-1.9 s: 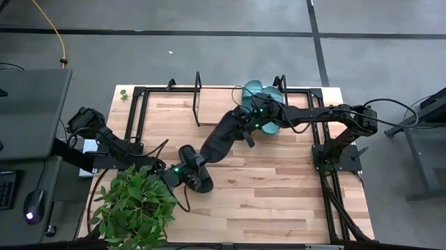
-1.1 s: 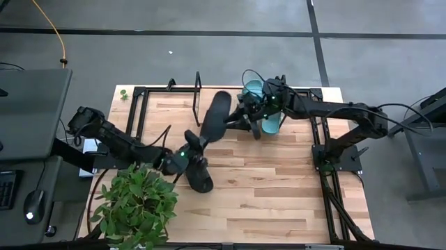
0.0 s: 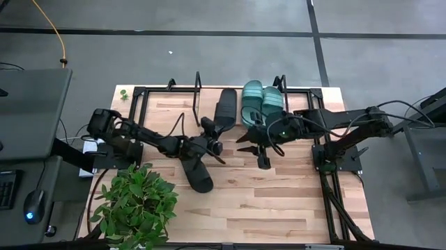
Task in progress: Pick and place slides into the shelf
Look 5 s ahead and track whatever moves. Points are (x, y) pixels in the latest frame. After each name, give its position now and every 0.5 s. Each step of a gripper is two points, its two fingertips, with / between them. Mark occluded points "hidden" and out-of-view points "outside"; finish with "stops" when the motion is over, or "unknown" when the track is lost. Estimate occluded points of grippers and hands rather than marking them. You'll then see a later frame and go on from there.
robot's left gripper: (222, 125)/(222, 127) (228, 123)/(228, 124) (230, 126)/(230, 127) (233, 126)/(233, 127) (231, 125)/(231, 126) (232, 125)/(232, 127) (233, 128)/(232, 132) (233, 125)/(231, 135) (233, 122)/(230, 137) (233, 127)/(231, 141) (234, 124)/(232, 137)
robot's right gripper: (238, 149)/(237, 143) (242, 163)/(240, 156) stops

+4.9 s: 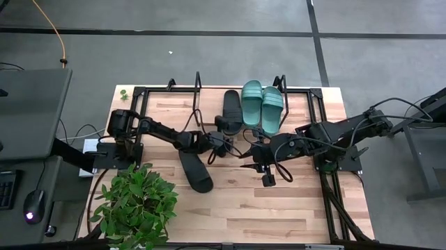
robot's left gripper: (234, 125)/(232, 138) (233, 119)/(232, 132) (235, 121)/(234, 134) (231, 119)/(231, 133) (216, 109)/(218, 126) (206, 120)/(208, 136) (201, 132)/(202, 143) stops
robot's right gripper: (241, 166)/(240, 159) (240, 167)/(239, 160) (240, 167)/(238, 160) (240, 167)/(238, 160) (241, 176)/(239, 169) (232, 179)/(230, 173) (221, 172)/(220, 166) (214, 171)/(213, 166) (210, 178)/(209, 174) (208, 184)/(206, 179) (206, 183)/(204, 177)

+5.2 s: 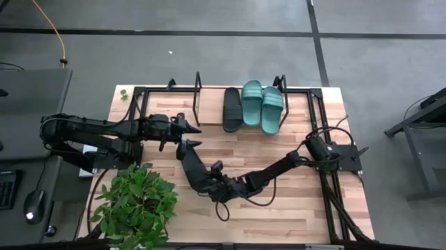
black slide sandal: (196, 169) (196, 169) (196, 168) (195, 168) (195, 167) (198, 166) (206, 157) (211, 142) (217, 116) (214, 113) (210, 109)
robot's left gripper: (201, 132)/(202, 143) (201, 132)/(202, 143) (201, 132)/(202, 143) (201, 132)/(202, 143) (201, 132)/(202, 143) (195, 128)/(197, 138) (184, 122)/(186, 132) stops
robot's right gripper: (205, 180)/(204, 173) (205, 180)/(204, 174) (204, 174)/(203, 168) (204, 173)/(204, 169) (204, 172)/(204, 172) (206, 166)/(206, 166) (213, 157)/(213, 157) (222, 144)/(222, 144) (226, 120)/(226, 120) (225, 109)/(225, 109) (221, 108)/(221, 108)

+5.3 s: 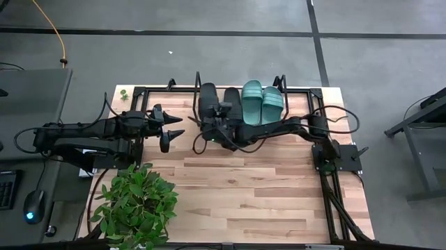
robot's left gripper: (183, 120)/(185, 130) (183, 120)/(185, 131) (183, 120)/(185, 131) (183, 120)/(185, 131) (183, 120)/(185, 131) (183, 121)/(185, 131) (183, 122)/(185, 132) (182, 128)/(181, 139) (180, 131)/(178, 141) (180, 137)/(177, 147) (174, 144)/(170, 156)
robot's right gripper: (214, 106)/(214, 106) (216, 107)/(216, 107) (214, 111)/(214, 111) (213, 117)/(214, 115) (214, 117)/(216, 111) (216, 116)/(218, 110) (213, 126)/(215, 119) (211, 139)/(212, 131) (209, 149)/(210, 141) (207, 150)/(209, 142) (206, 159)/(208, 151)

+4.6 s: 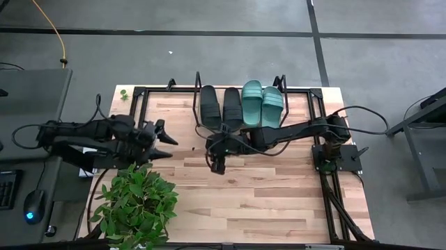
robot's left gripper: (178, 144)/(174, 155) (173, 142)/(170, 154) (173, 139)/(170, 152) (173, 141)/(169, 153) (172, 140)/(169, 153) (172, 138)/(170, 151) (167, 137)/(164, 149) (164, 138)/(161, 150) (165, 136)/(163, 148) (168, 137)/(166, 150) (170, 138)/(168, 151)
robot's right gripper: (206, 154)/(208, 146) (207, 158)/(208, 149) (210, 160)/(211, 151) (217, 158)/(217, 149) (228, 160)/(228, 151) (252, 154)/(251, 145) (276, 154)/(274, 144) (283, 147)/(281, 138) (293, 145)/(291, 135) (296, 146)/(294, 137) (295, 141)/(294, 132)

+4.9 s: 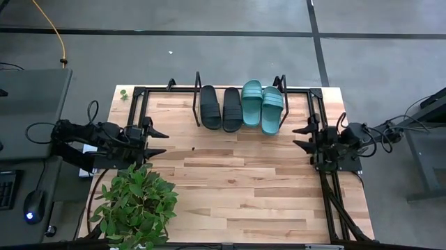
robot's left gripper: (170, 138)/(168, 150) (171, 136)/(170, 148) (175, 136)/(174, 147) (177, 134)/(175, 145) (177, 134)/(175, 145) (177, 137)/(175, 148) (177, 137)/(175, 148) (179, 131)/(179, 142) stops
robot's right gripper: (292, 141)/(292, 132) (295, 144)/(294, 135) (291, 148)/(290, 139) (289, 152)/(287, 143) (286, 152)/(284, 144) (282, 156)/(281, 148) stops

